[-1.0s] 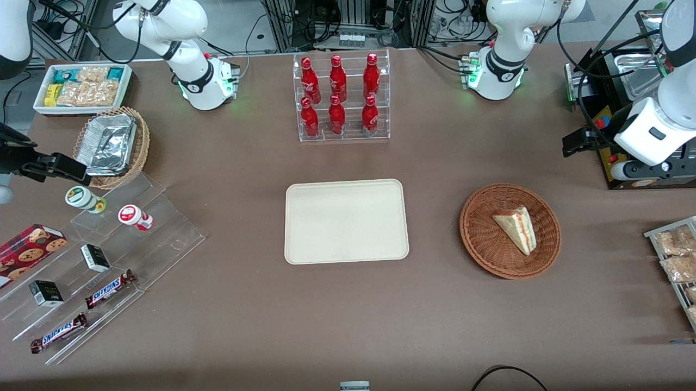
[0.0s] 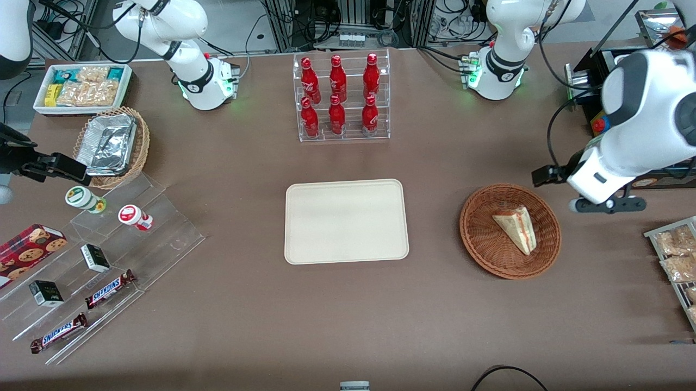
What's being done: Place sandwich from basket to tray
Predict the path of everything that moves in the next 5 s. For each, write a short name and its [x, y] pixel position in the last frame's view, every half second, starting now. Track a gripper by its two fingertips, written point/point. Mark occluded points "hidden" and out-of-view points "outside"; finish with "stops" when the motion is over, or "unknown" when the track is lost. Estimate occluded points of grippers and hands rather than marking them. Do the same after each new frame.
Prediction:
wrapped triangular sandwich: [517, 229] [517, 229] [517, 229] [517, 229] [517, 229] [517, 229] [517, 229] [511, 229] [479, 227] [447, 225] [396, 221]
gripper: [537, 183]/[575, 181] [522, 203]/[556, 201] [519, 210]/[549, 206] [517, 217]/[542, 203] [514, 223]/[535, 206] [506, 226]/[528, 209] [504, 227]/[525, 211] [510, 225]/[522, 217] [509, 219]/[514, 217] [456, 208]/[461, 207] [388, 205]/[393, 205]

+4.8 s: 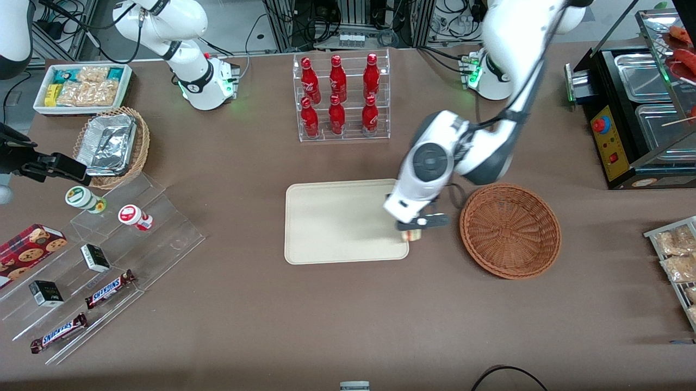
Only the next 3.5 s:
wrapped triangular sandwich: [411, 222] [365, 219] [349, 222] stops
gripper: [407, 204]/[412, 204] [358, 203]/[363, 202] [345, 210]/[350, 209] [344, 213]/[349, 212] [334, 215]/[356, 211] [333, 206]/[364, 200] [375, 196]/[411, 194] [447, 190]/[485, 192]

